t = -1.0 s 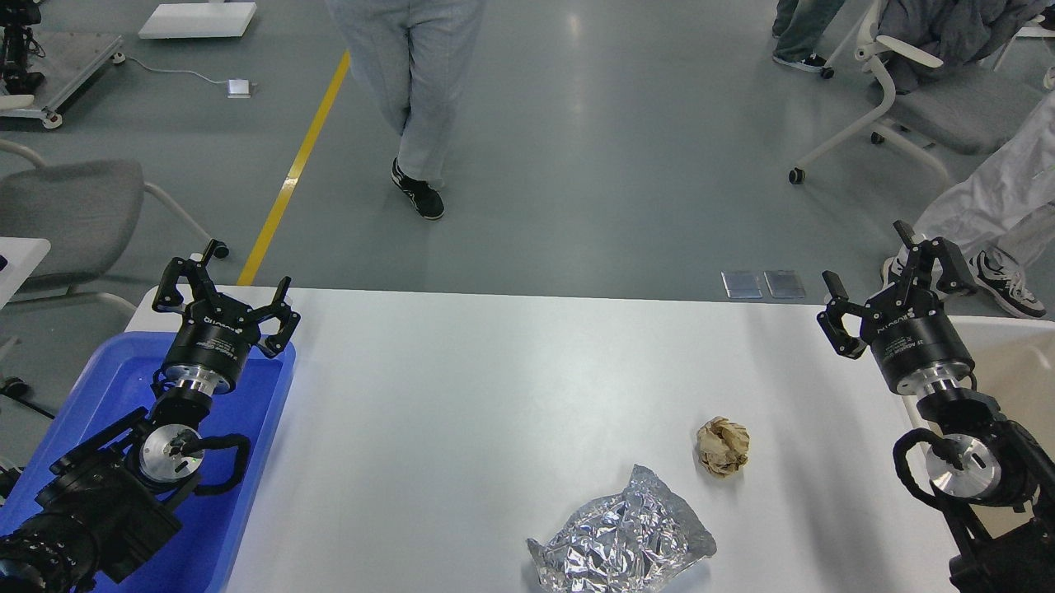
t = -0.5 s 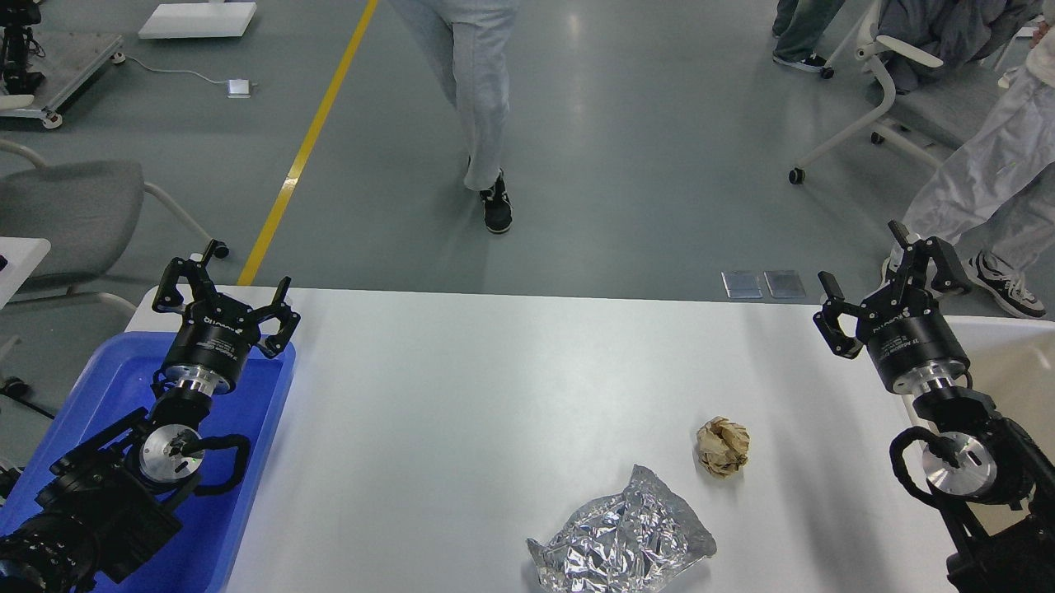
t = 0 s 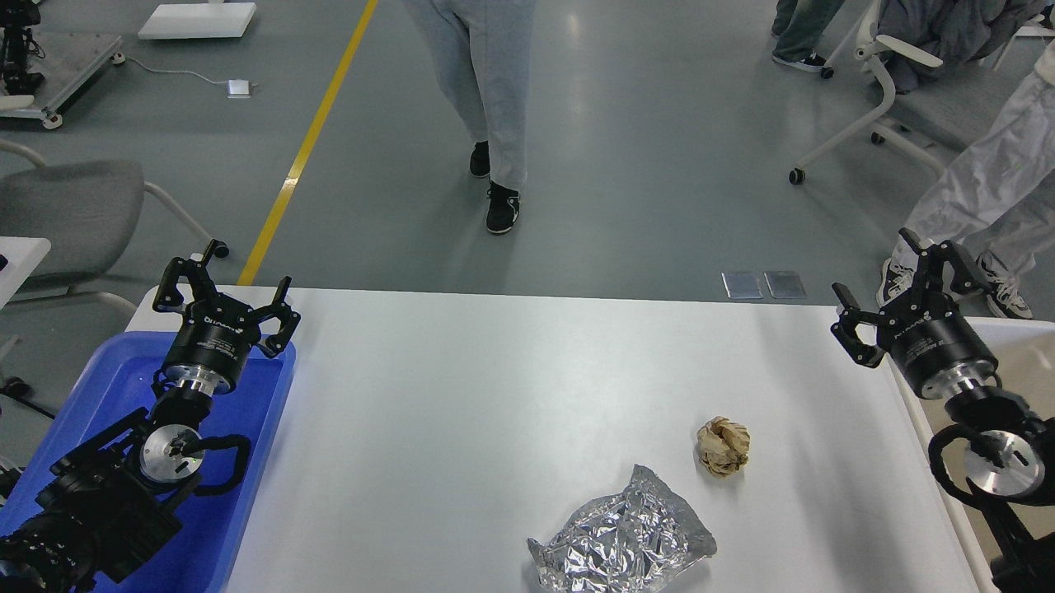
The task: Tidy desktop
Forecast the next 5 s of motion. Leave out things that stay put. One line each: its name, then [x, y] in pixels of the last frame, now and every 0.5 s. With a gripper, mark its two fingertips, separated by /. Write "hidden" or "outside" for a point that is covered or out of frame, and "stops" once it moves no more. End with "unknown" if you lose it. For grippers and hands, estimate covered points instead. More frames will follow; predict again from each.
crumpled silver foil bag: [623, 535] [623, 535] [623, 535] [623, 535] [623, 535] [623, 535] [623, 535] [623, 534] [621, 531] [619, 528] [652, 481]
robot's right gripper: [921, 230]/[855, 278] [942, 227]/[909, 294] [854, 304]/[874, 351] [757, 399]/[800, 399] [701, 498]/[744, 465] [665, 516]/[704, 486] [661, 507]/[704, 482] [650, 503]/[690, 482] [654, 496]/[654, 496] [657, 493]/[657, 493] [697, 445]/[697, 445]

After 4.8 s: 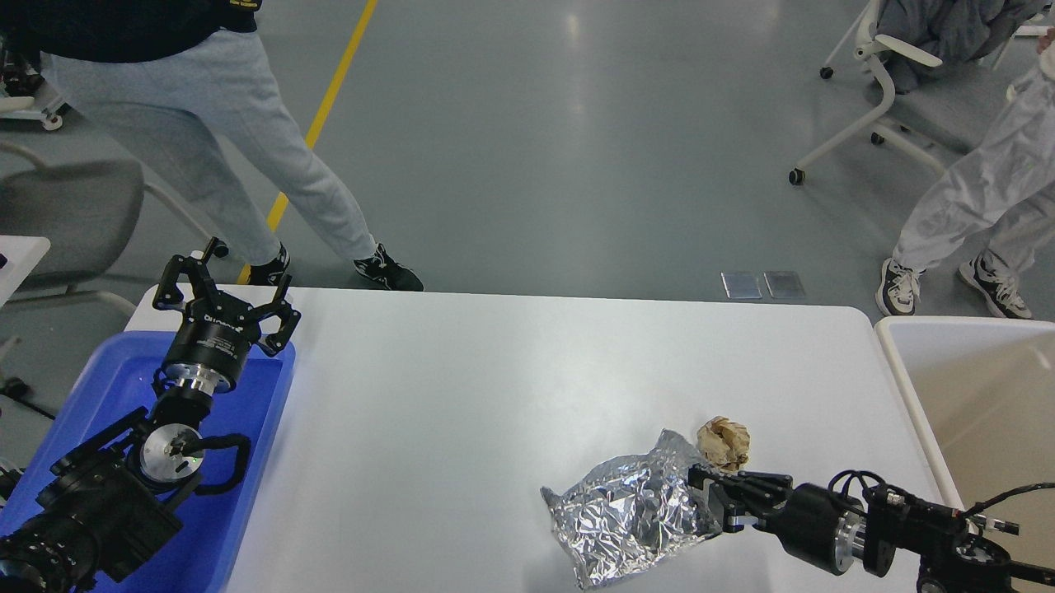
crumpled silver foil bag: [636, 509] [687, 419] [732, 347] [856, 316] [991, 286] [1018, 338] [1045, 396] hidden hidden hidden hidden
robot's right gripper: [677, 471]/[677, 471] [745, 375]/[745, 375] [782, 302]/[782, 302] [873, 267]/[873, 267] [1044, 309]/[1044, 309] outside outside outside outside outside outside/[1047, 413]

